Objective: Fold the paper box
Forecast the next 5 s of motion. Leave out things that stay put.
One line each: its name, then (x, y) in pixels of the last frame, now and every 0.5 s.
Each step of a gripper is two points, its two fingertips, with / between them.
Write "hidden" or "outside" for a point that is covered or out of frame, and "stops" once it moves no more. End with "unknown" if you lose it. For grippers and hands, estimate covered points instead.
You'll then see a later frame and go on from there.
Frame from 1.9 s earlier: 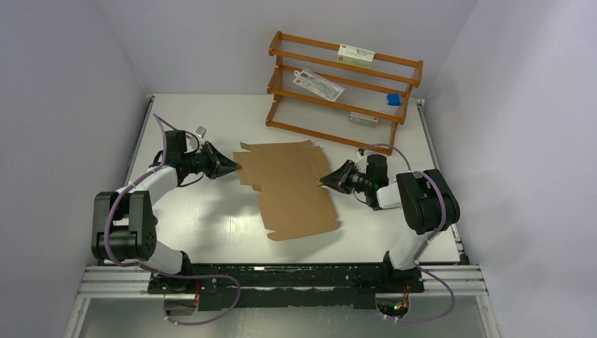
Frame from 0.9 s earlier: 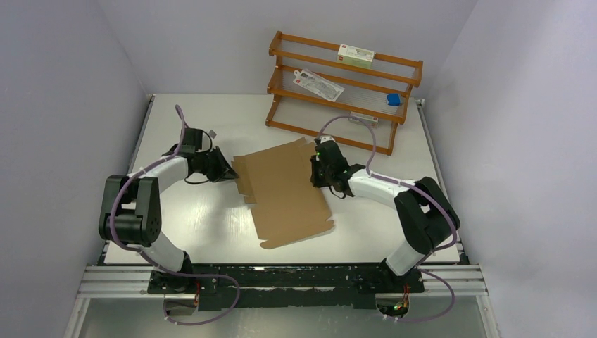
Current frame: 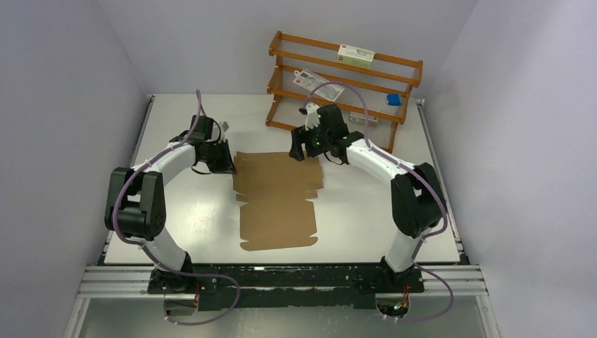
brown cardboard box blank: (278, 198) (279, 199) (282, 200) (277, 206) (276, 212) (273, 210) (272, 210) (272, 212) (272, 214) (271, 212) (272, 207)
robot's left gripper: (236, 172)/(236, 172) (239, 168)/(240, 168) (243, 166)/(244, 166) (243, 168)/(244, 168) (230, 173)/(240, 171) (263, 185)/(267, 184) (275, 188)/(278, 187) (278, 188)/(281, 187) (279, 187)/(282, 186) (264, 189)/(270, 187) (259, 203)/(262, 203)
robot's right gripper: (290, 155)/(305, 148) (276, 151)/(288, 141) (284, 157)/(289, 152) (289, 164)/(290, 163) (291, 167)/(292, 166) (291, 164)/(292, 162) (293, 168)/(294, 166) (295, 174)/(295, 173) (293, 175)/(293, 174) (290, 168)/(290, 167) (289, 165)/(289, 165)

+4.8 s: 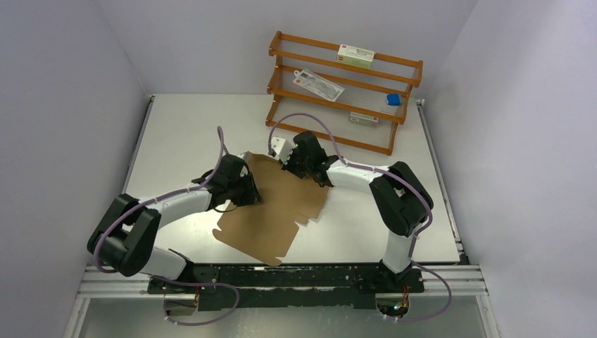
brown cardboard box blank: (271, 208) (274, 205) (275, 204) (274, 204) (271, 207) (267, 212) (268, 207) (270, 198) (271, 191) stops
robot's left gripper: (257, 201)/(262, 200) (264, 202)/(265, 202) (268, 200)/(269, 199) (271, 197)/(272, 197) (266, 196)/(269, 194) (234, 176)/(240, 172) (236, 153)/(239, 151) (245, 158)/(248, 157) (248, 158)/(250, 156) (227, 175)/(234, 171) (236, 179)/(242, 175)
robot's right gripper: (289, 166)/(289, 166) (289, 164)/(290, 164) (288, 161)/(288, 160) (284, 168)/(285, 167) (284, 170)/(284, 169) (283, 171)/(283, 170) (281, 165)/(281, 164) (280, 159)/(280, 159) (280, 151)/(280, 150) (280, 151)/(280, 151) (279, 156)/(279, 156)

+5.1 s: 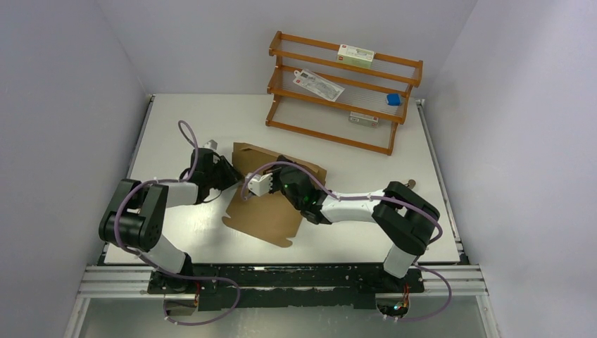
brown cardboard box blank: (273, 193) (275, 196) (274, 202) (275, 204) (275, 206) (276, 208) (281, 210) (283, 213) (283, 221) (286, 212) (286, 194)
robot's left gripper: (240, 179)/(244, 177) (249, 179)/(251, 178) (239, 161)/(247, 160) (217, 149)/(227, 145) (235, 157)/(241, 155) (241, 162)/(244, 161) (247, 164)/(250, 164) (248, 174)/(251, 174) (242, 181)/(247, 181) (244, 176)/(249, 176) (246, 158)/(251, 158)
robot's right gripper: (279, 157)/(279, 156) (280, 161)/(280, 161) (282, 167)/(282, 167) (283, 169)/(283, 168) (281, 171)/(281, 171) (281, 170)/(281, 169) (282, 169)/(282, 168) (282, 171)/(282, 171) (280, 179)/(280, 179) (280, 171)/(280, 171) (281, 154)/(281, 154)

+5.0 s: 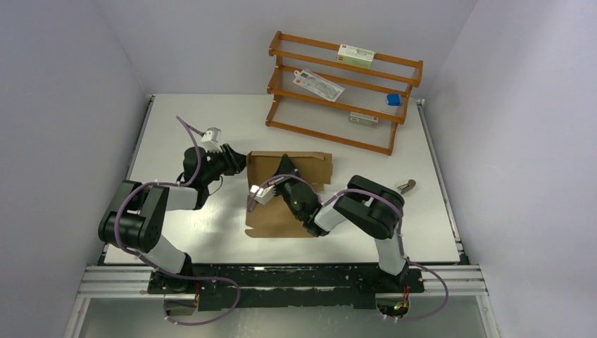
brown cardboard box blank: (286, 192) (287, 207) (295, 211) (297, 212) (297, 212) (297, 212) (297, 212) (297, 213) (298, 205) (292, 189) (292, 184)
robot's left gripper: (245, 158)/(251, 158) (242, 169)/(248, 170) (244, 166)/(251, 167) (244, 161)/(257, 160) (253, 171)/(266, 170) (256, 173)/(266, 173) (256, 173)/(267, 173) (256, 173)/(267, 173) (254, 167)/(264, 166) (238, 145)/(249, 145) (229, 147)/(240, 144)
robot's right gripper: (282, 155)/(282, 155) (280, 167)/(280, 166) (272, 155)/(273, 140) (294, 149)/(301, 127) (304, 167)/(309, 150) (306, 172)/(309, 163) (305, 172)/(307, 168) (306, 173)/(306, 172) (306, 160)/(306, 160) (300, 149)/(300, 148) (295, 138)/(295, 138)

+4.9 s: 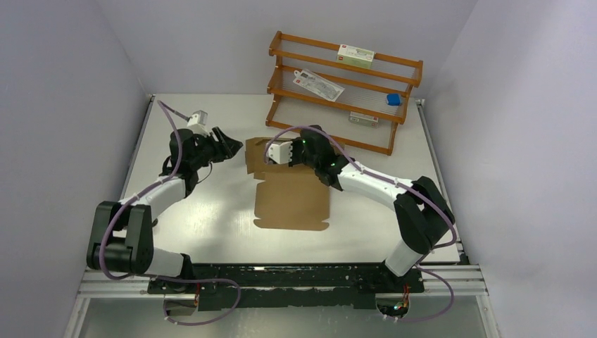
brown cardboard box blank: (293, 182) (290, 193) (288, 204) (285, 213) (290, 191) (288, 190) (287, 194) (288, 198) stops
robot's left gripper: (231, 145)/(241, 143) (233, 153)/(242, 150) (239, 163)/(246, 161) (237, 178)/(243, 175) (229, 173)/(236, 170) (263, 192)/(267, 191) (271, 200)/(272, 199) (272, 197)/(273, 197) (271, 196)/(272, 195) (268, 195)/(270, 194) (257, 201)/(261, 199)
robot's right gripper: (297, 139)/(297, 138) (291, 153)/(291, 152) (288, 167)/(288, 166) (287, 176)/(287, 176) (294, 154)/(294, 154) (293, 154)/(293, 153) (290, 159)/(290, 158) (290, 173)/(290, 173) (292, 183)/(293, 182) (291, 182)/(291, 182) (294, 172)/(294, 172)

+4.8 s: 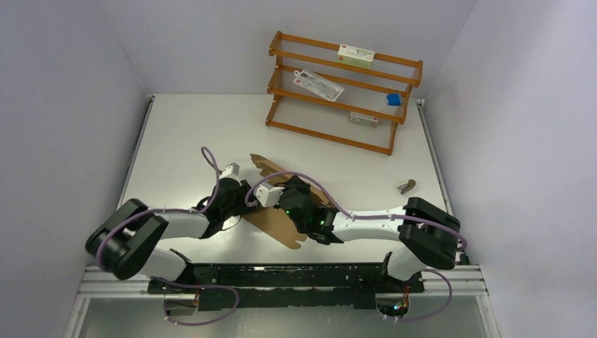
brown cardboard box blank: (285, 201) (286, 199) (287, 197) (288, 198) (290, 191) (293, 183) (289, 179) stops
robot's left gripper: (260, 200)/(265, 198) (260, 200)/(263, 199) (264, 197)/(266, 196) (266, 195)/(268, 194) (262, 198)/(265, 196) (239, 185)/(245, 182) (230, 164)/(236, 161) (233, 162)/(239, 159) (238, 148)/(242, 146) (233, 132)/(238, 130) (251, 135)/(254, 134)
robot's right gripper: (294, 176)/(294, 175) (291, 172)/(291, 172) (290, 180)/(290, 179) (283, 190)/(283, 189) (287, 180)/(287, 180) (298, 163)/(298, 163) (292, 151)/(293, 151) (292, 144)/(292, 144) stops

